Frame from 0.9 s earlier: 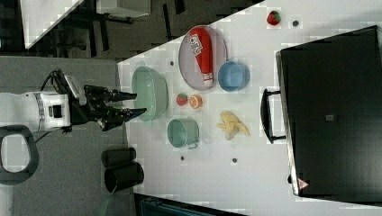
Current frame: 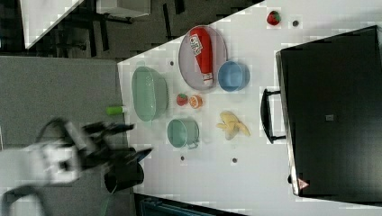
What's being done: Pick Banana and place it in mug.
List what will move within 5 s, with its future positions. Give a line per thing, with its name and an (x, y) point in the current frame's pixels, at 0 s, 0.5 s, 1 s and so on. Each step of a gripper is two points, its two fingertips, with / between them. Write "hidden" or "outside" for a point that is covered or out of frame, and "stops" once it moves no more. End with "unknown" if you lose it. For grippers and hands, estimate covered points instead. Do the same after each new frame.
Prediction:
peeled plush banana: (232, 125) (232, 125) (230, 124) (228, 123) (225, 122) (191, 123) (154, 130) (136, 144) (151, 141) (167, 136) (180, 132)
black robot gripper: (134, 126)/(152, 150) (191, 124)/(208, 139) (211, 123)/(225, 133) (217, 122)/(227, 129) (223, 121)/(229, 125) (191, 124)/(195, 127) (154, 132)/(158, 135) (136, 146)/(140, 149) (147, 140)/(156, 147) (154, 135)/(165, 146) (148, 133)/(160, 149)

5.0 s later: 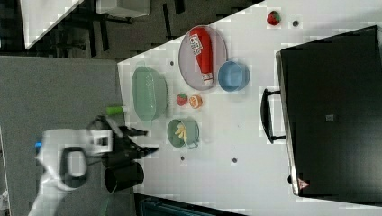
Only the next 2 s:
black robot gripper: (148, 132)/(159, 149) (145, 130)/(156, 153) (142, 128)/(153, 157) (137, 129)/(148, 158) (134, 130)/(145, 159)

